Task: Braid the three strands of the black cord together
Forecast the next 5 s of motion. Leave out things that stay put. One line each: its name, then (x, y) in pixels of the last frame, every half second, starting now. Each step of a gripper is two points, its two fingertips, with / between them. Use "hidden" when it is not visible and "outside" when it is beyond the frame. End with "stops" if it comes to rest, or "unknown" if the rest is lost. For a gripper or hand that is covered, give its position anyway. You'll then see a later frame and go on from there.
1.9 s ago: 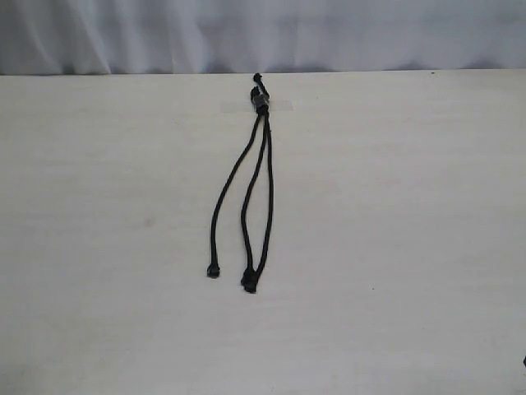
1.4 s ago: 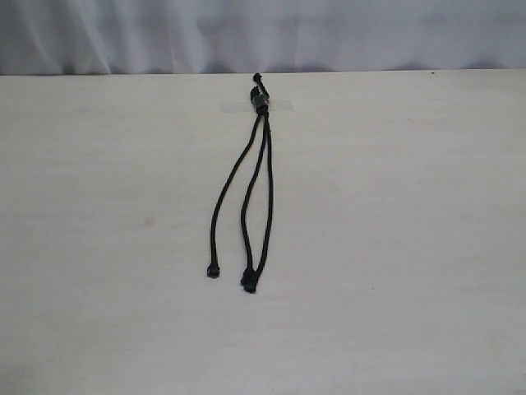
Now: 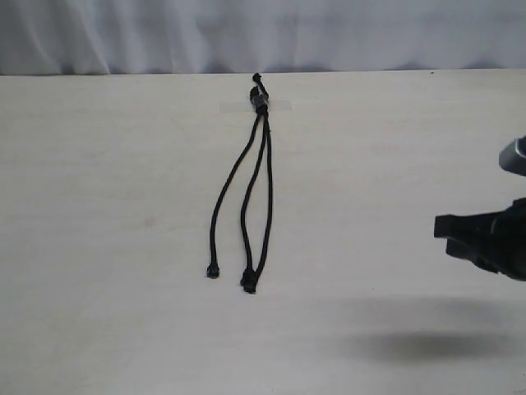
robot's right gripper: (454, 253)/(457, 254) (341, 216)/(344, 215) (243, 239)/(265, 231) (247, 247)/(261, 242) (229, 247)/(259, 239) (242, 241)/(246, 240) (210, 248)/(239, 239) (210, 230)/(238, 220) (228, 227)/(231, 226) (185, 211)/(214, 209) (203, 263)/(235, 248)

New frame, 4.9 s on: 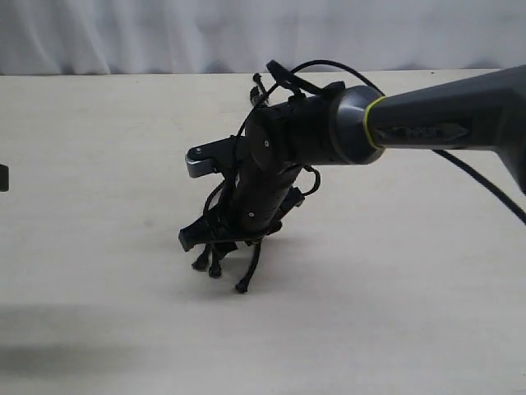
black three-strand cord: (242, 187) (243, 187) (244, 187) (245, 187) (252, 187) (259, 187) (260, 187) (260, 187) (256, 182) (251, 177) (260, 179)
robot's left gripper: outside outside outside outside (20, 223)/(21, 223) (132, 245)/(132, 245) (203, 218)/(203, 218) (250, 254)/(270, 267) (259, 272)/(266, 276) (204, 200)/(205, 201) (221, 231)/(222, 231)
robot's right gripper: (211, 254)/(242, 241) (210, 270)/(240, 251) (209, 269)/(240, 253) (226, 263)/(231, 260) (276, 219)/(280, 217) (326, 231)/(329, 230) (328, 209)/(356, 208) (382, 207)/(411, 213) (373, 202)/(400, 209) (317, 220)/(346, 219) (287, 230)/(316, 226)

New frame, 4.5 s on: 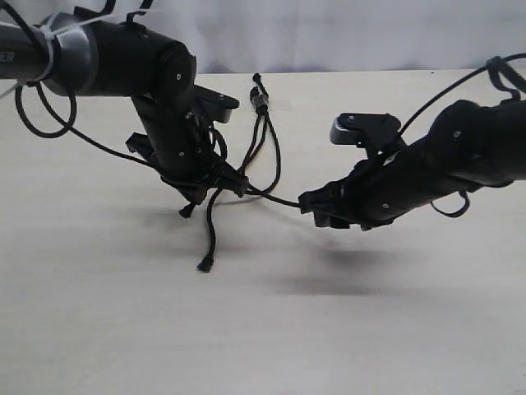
black three-strand cord: (251, 177) (260, 179) (269, 180) (275, 181) (275, 179) (275, 177) (274, 178) (271, 180) (264, 183) stops
robot's left gripper: (204, 200)/(205, 201) (221, 231)/(222, 231) (235, 234)/(256, 241) (172, 170)/(203, 172) (170, 173)/(200, 176) (164, 180)/(195, 184) (167, 182)/(198, 185) (192, 193)/(193, 193) (235, 253)/(235, 253) (255, 283)/(255, 283) (196, 202)/(211, 204)
robot's right gripper: (317, 220)/(346, 219) (287, 230)/(316, 226) (284, 237)/(320, 232) (261, 255)/(296, 243) (283, 261)/(286, 259) (311, 207)/(312, 204) (320, 192)/(322, 190) (316, 236)/(318, 234) (314, 279)/(317, 278) (319, 294)/(322, 293) (289, 227)/(310, 217)

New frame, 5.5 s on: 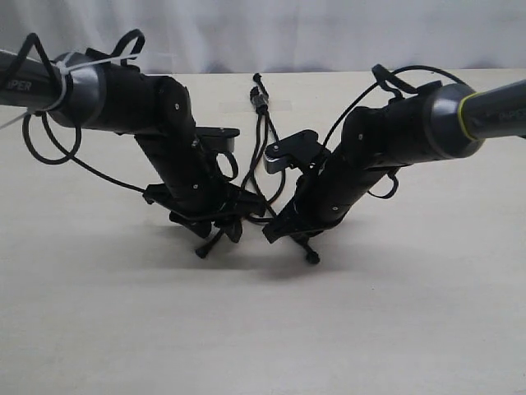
black three-strand cord: (263, 183) (267, 185) (270, 188) (271, 188) (271, 188) (272, 188) (272, 188) (275, 189) stops
robot's left gripper: (212, 235)/(243, 239) (236, 252)/(237, 252) (249, 266)/(250, 266) (251, 268)/(252, 268) (243, 269)/(273, 269) (239, 249)/(273, 251) (229, 207)/(264, 211) (191, 162)/(228, 169) (190, 162)/(226, 169) (184, 173)/(203, 178) (52, 113)/(52, 113)
robot's right gripper: (293, 235)/(297, 233) (299, 252)/(301, 250) (300, 262)/(302, 260) (308, 250)/(311, 249) (295, 258)/(311, 252) (309, 241)/(328, 236) (295, 249)/(316, 238) (304, 244)/(307, 242) (317, 244)/(319, 242) (299, 275)/(323, 266) (407, 254)/(410, 254)

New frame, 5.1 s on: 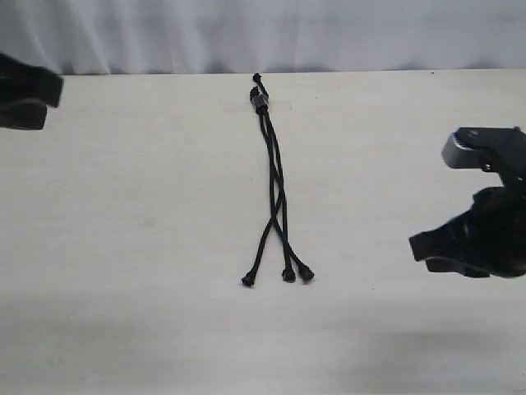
robot's left gripper: (36, 116)/(36, 116) outside outside outside outside outside outside outside stops
robot's right gripper: (426, 263)/(430, 263) (524, 234)/outside outside (524, 283)/outside stops

